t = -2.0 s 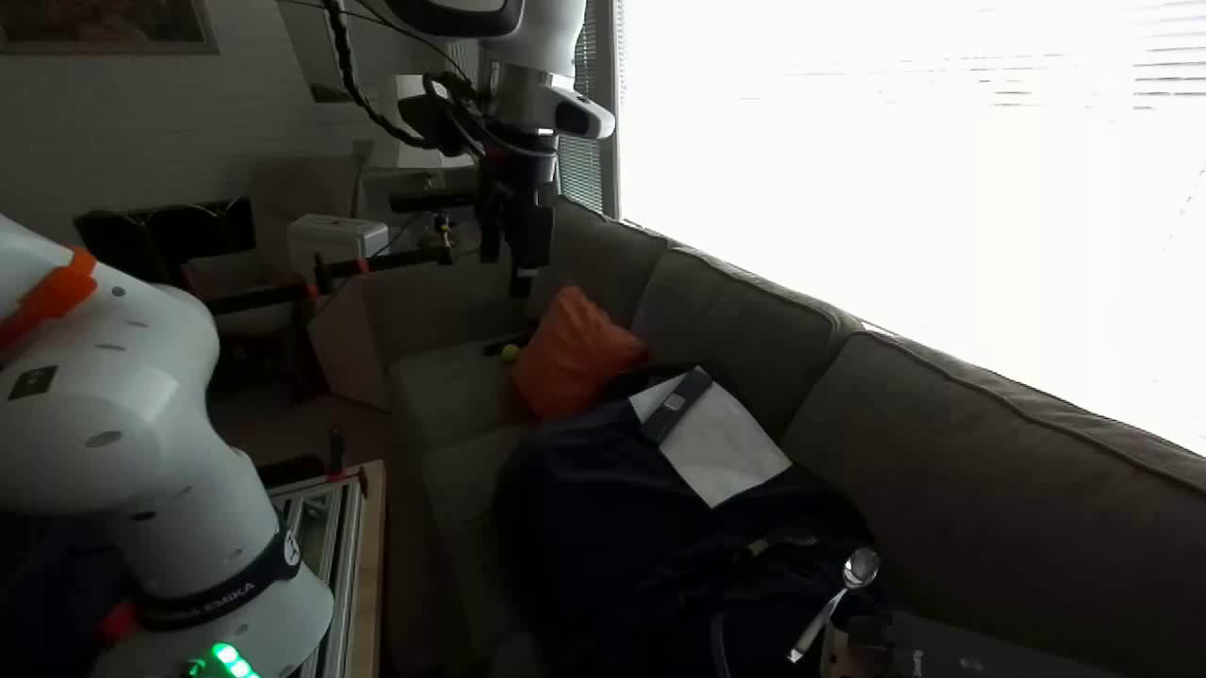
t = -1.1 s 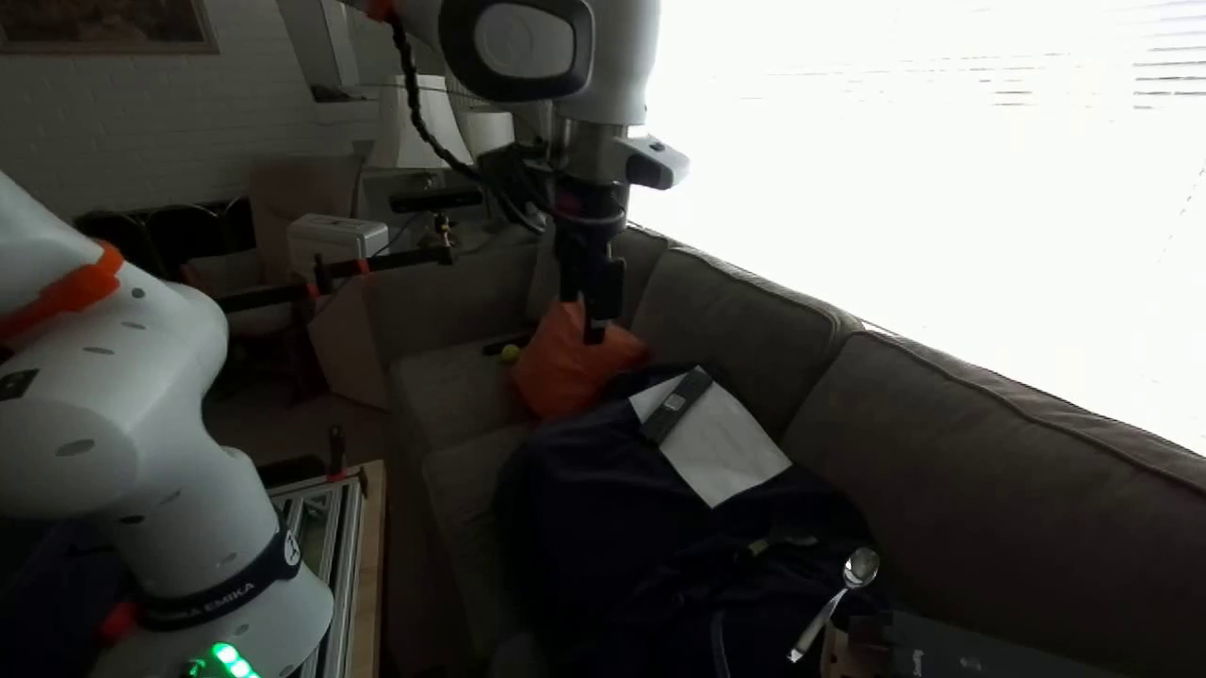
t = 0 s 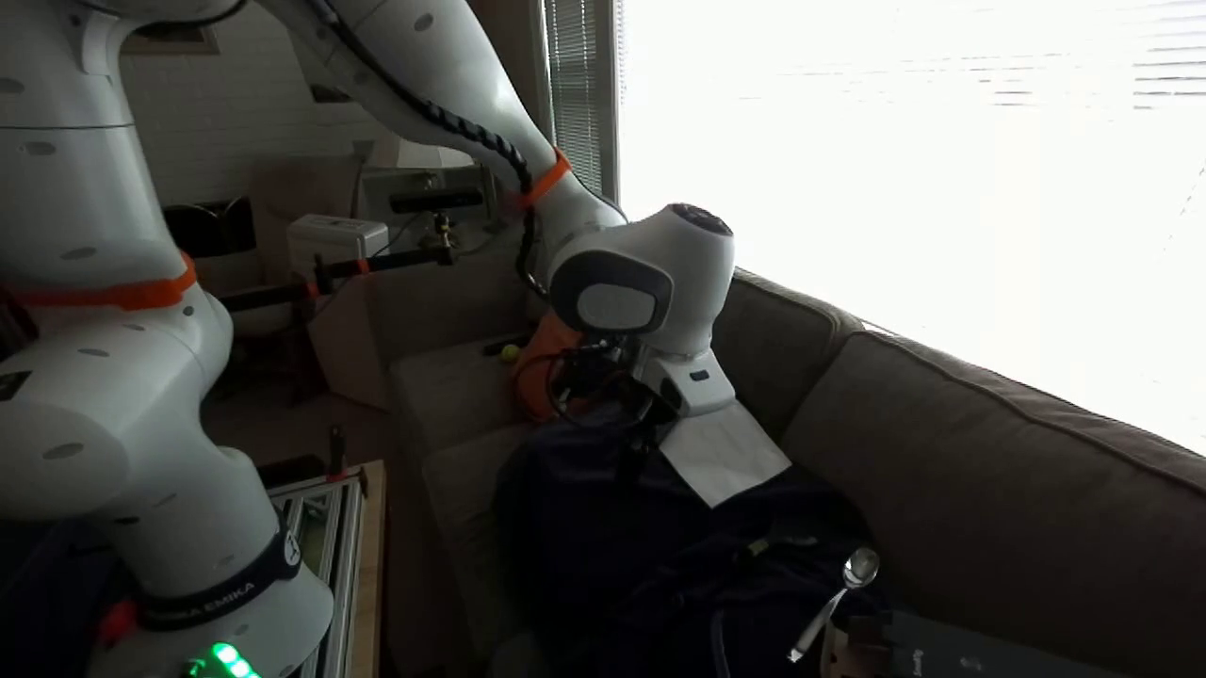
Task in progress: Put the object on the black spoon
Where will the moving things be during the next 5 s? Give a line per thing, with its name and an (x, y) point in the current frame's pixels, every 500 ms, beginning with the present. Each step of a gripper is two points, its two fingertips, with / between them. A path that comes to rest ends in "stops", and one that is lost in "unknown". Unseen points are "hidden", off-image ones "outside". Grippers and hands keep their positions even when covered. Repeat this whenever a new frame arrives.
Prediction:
gripper: (624, 497)/(637, 451) (621, 553)/(648, 507) (629, 550)/(654, 503) (652, 596)/(668, 543) (661, 635)/(674, 578) (680, 637)/(694, 581) (684, 635)/(697, 586) (668, 629)/(682, 586) (665, 631)/(680, 587) (665, 630)/(682, 586) (654, 632)/(673, 588)

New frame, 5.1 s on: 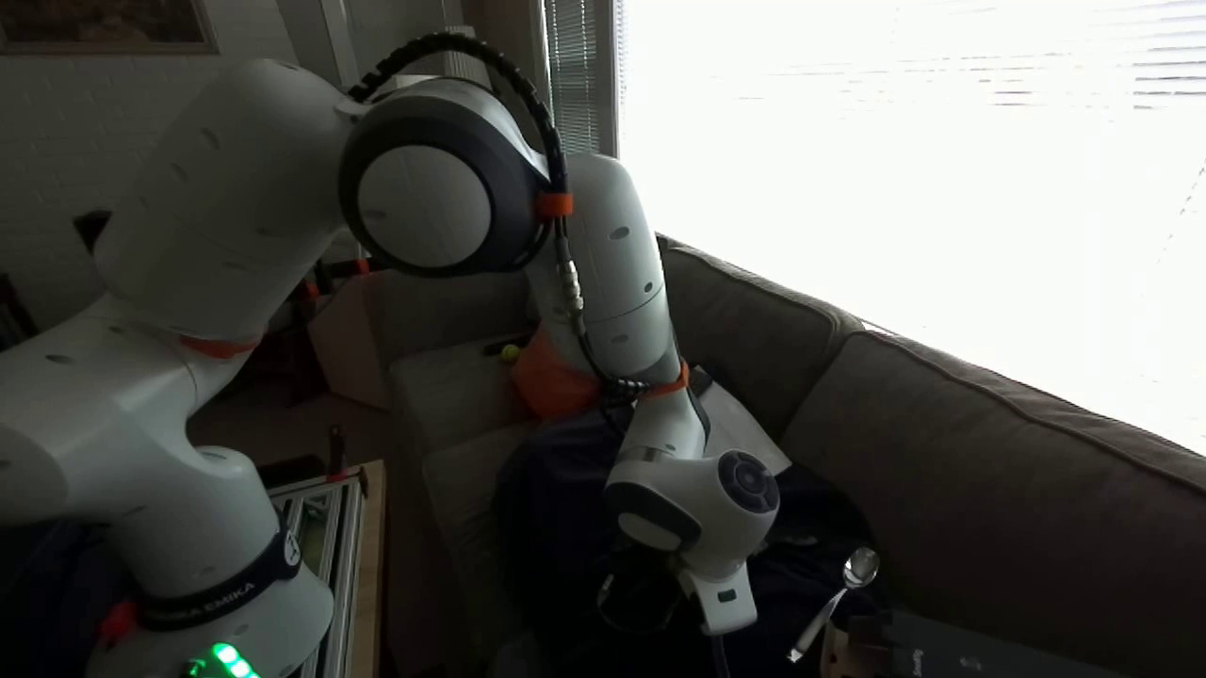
small dark object: (676, 605) (676, 605) (676, 605) (676, 605) (676, 605) (676, 605) (676, 605) (676, 605) (681, 601) (711, 573) (742, 546)
gripper: (654, 633)/(672, 591) (659, 639)/(677, 597) (660, 631)/(677, 592) (662, 627)/(678, 589) (663, 625)/(678, 591) (664, 623)/(677, 594) (664, 615)/(672, 595) (660, 611)/(668, 593) (662, 610)/(667, 598) (671, 609)/(676, 597) (697, 576)/(701, 564)

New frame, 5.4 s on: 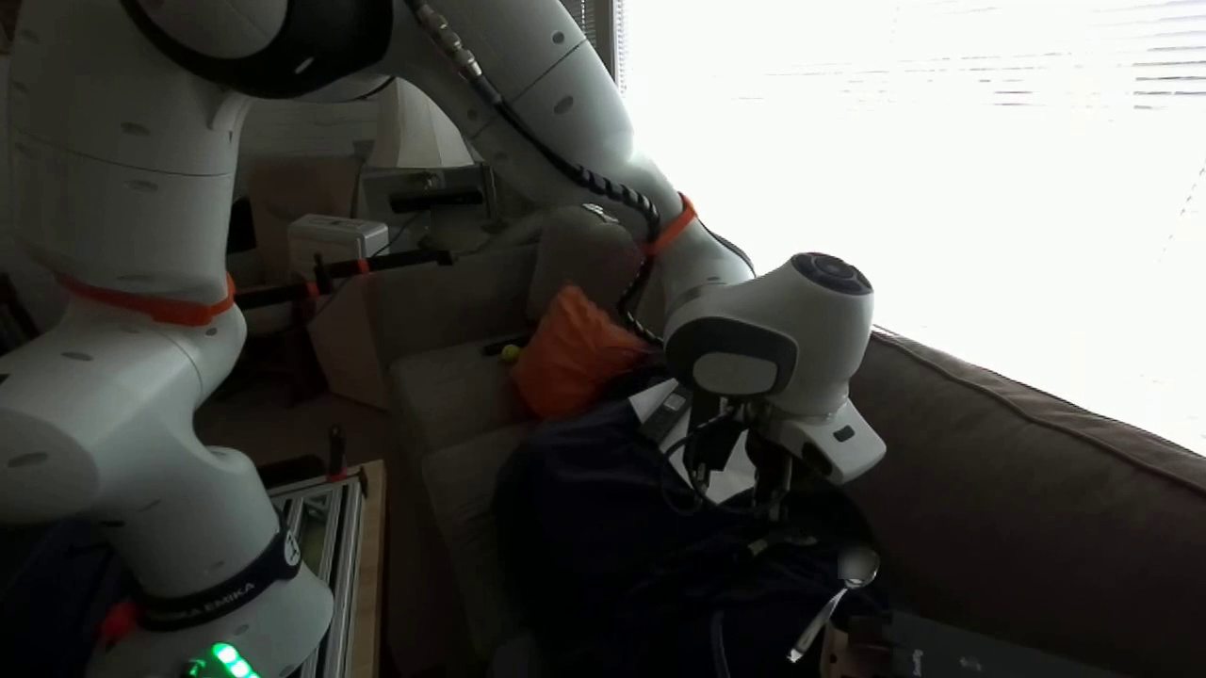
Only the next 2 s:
small dark object: (767, 524) (779, 513) (791, 503) (795, 522) (795, 529)
gripper: (758, 532)/(758, 518) (783, 491)/(781, 479) (789, 490)/(787, 478) (806, 511)/(798, 468) (766, 525)/(759, 471)

